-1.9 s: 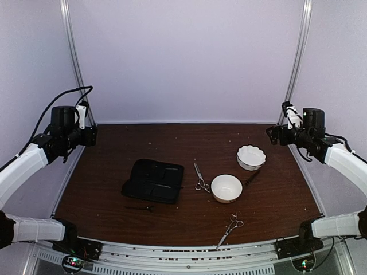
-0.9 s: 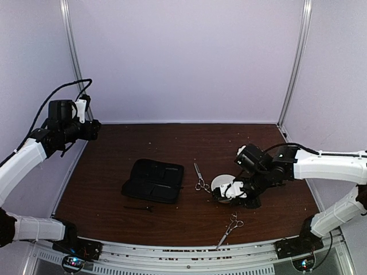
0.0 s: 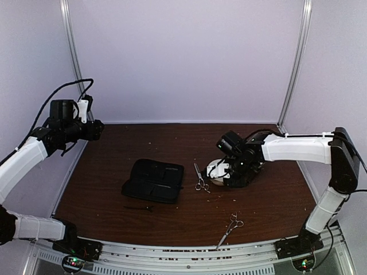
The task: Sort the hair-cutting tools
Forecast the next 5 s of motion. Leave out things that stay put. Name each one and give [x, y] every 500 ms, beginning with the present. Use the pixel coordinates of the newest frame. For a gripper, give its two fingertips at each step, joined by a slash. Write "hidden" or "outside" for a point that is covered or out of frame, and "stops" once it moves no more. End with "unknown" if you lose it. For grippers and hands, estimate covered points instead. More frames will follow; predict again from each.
round white bowl: [220, 172] [220, 165] [220, 165] [220, 165] [220, 165] [220, 165] [220, 165] [220, 165] [220, 165] hidden [220, 165]
open black tool case: [153, 181] [153, 181] [153, 181] [153, 181] [154, 180] [154, 180] [154, 180] [154, 180] [154, 180] [154, 180] [161, 197]
black hair clip: [139, 208] [139, 208] [139, 208] [139, 208] [139, 208] [139, 211] [138, 213] [133, 194] [117, 176] [107, 170] [114, 174]
left gripper: [103, 124]/[99, 138] [111, 129]/[107, 141] [125, 176]/[130, 180] [131, 206]/[143, 204] [135, 213]/[147, 209] [136, 215]/[145, 212] [135, 216]/[140, 214] [129, 196]/[134, 195] [116, 177]/[120, 177] [109, 170]/[112, 171] [115, 172]/[118, 173]
right gripper: [225, 184]/[231, 186] [220, 173]/[228, 174] [223, 177]/[231, 179] [223, 180]/[232, 181] [222, 182]/[231, 183] [222, 183]/[231, 184] [221, 183]/[230, 183] [206, 184]/[216, 185] [177, 194]/[186, 195] [161, 202]/[168, 203] [175, 223]/[180, 225]

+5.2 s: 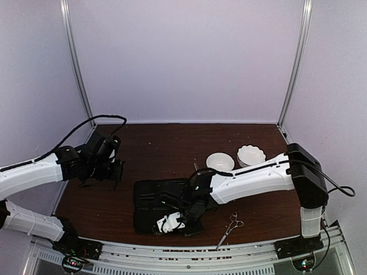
black hair clip: [118, 176] [132, 169] [147, 159] [161, 145] [163, 146] [167, 147] [167, 145] [170, 148] [181, 159] hidden hidden
left gripper: [119, 173]/[122, 174] [131, 164]/[133, 166] [145, 153]/[145, 157] [159, 140]/[159, 143] [162, 139]/[162, 142] [166, 140]/[166, 144] [166, 138]/[166, 142] [157, 137]/[160, 141] [131, 142]/[141, 148] [125, 162]/[132, 166] [126, 177]/[133, 179]
right gripper: [182, 234]/[186, 235] [183, 203]/[190, 206] [178, 179]/[186, 182] [162, 167]/[167, 170] [175, 159]/[178, 162] [173, 158]/[175, 166] [172, 165]/[174, 170] [176, 166]/[178, 169] [187, 177]/[189, 180] [179, 195]/[182, 197] [179, 206]/[183, 207]

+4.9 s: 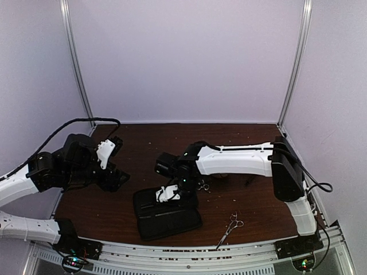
left gripper: [123, 175]/[130, 177] [134, 184]/[142, 186] [145, 194]/[154, 195] [154, 202]/[163, 203] [153, 208]/[163, 207] [153, 212]/[163, 209] [153, 213]/[162, 210] [149, 214]/[159, 211] [131, 220]/[142, 217] [130, 235]/[141, 232] [138, 239]/[144, 235]
right gripper: [175, 207]/[179, 209] [191, 200]/[194, 202] [206, 193]/[209, 195] [218, 186]/[221, 189] [219, 183]/[222, 186] [219, 183]/[222, 185] [219, 184]/[221, 186] [217, 185]/[220, 187] [213, 194]/[216, 196] [201, 216]/[203, 218] [200, 217]/[203, 219]

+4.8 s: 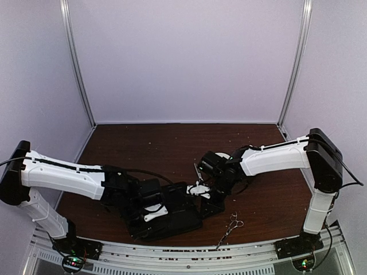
left gripper: [135, 239]/[141, 235] [142, 238]/[147, 235] [149, 237]/[153, 234] [153, 237]/[157, 234] [147, 238]/[151, 234] [140, 239]/[145, 235] [143, 239]/[148, 235] [150, 238]/[155, 235] [149, 235]/[153, 232] [142, 212]/[149, 209] [151, 164]/[159, 156]
right gripper: [200, 216]/[203, 218] [200, 218]/[202, 221] [200, 219]/[203, 222] [200, 219]/[203, 222] [200, 219]/[203, 222] [200, 219]/[203, 222] [200, 219]/[203, 222] [200, 219]/[203, 222] [202, 213]/[205, 215] [202, 182]/[206, 184] [210, 157]/[220, 159]

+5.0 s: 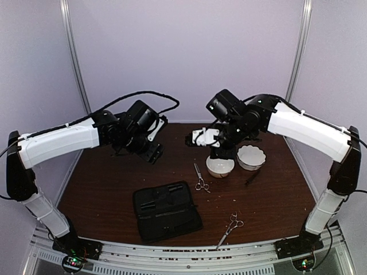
black hair clip: [252, 178] [252, 178] [252, 178] [252, 178] [253, 179] [253, 179] [254, 177] [245, 165] [225, 158] [219, 163] [213, 168]
left gripper: [151, 163]/[159, 156] [146, 155]/[155, 140] [138, 147]/[148, 131] [138, 147]/[148, 131] [139, 148]/[150, 132] [139, 150]/[151, 133] [140, 150]/[153, 135] [156, 150]/[156, 136] [180, 162]/[174, 147] [197, 165]/[194, 153] [214, 167]/[214, 158]
right gripper: [210, 158]/[220, 159] [246, 177]/[258, 180] [244, 182]/[255, 183] [245, 182]/[255, 184] [246, 183]/[255, 184] [248, 183]/[255, 185] [250, 180]/[256, 182] [240, 166]/[244, 168] [225, 152]/[227, 154] [223, 154]/[225, 157] [220, 156]/[223, 159]

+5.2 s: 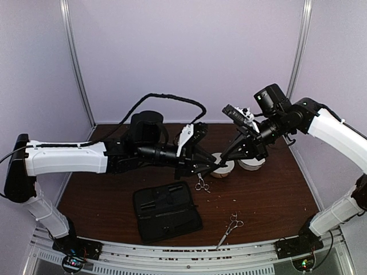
black hair clip: [213, 168] [213, 170] [212, 173] [205, 180] [184, 203] [185, 210] [185, 211] [183, 212] [181, 211] stops
left gripper: [218, 167]/[216, 159] [220, 175]/[220, 165] [221, 177]/[219, 168] [213, 180]/[213, 177] [187, 203]/[189, 200] [184, 211]/[187, 209] [184, 212]/[187, 210] [182, 213]/[185, 210] [177, 213]/[181, 211] [174, 215]/[181, 212] [176, 208]/[186, 205]
right gripper: [220, 156]/[222, 159] [220, 158]/[222, 162] [219, 160]/[221, 164] [220, 161]/[223, 167] [225, 170]/[226, 176] [220, 188]/[222, 191] stops

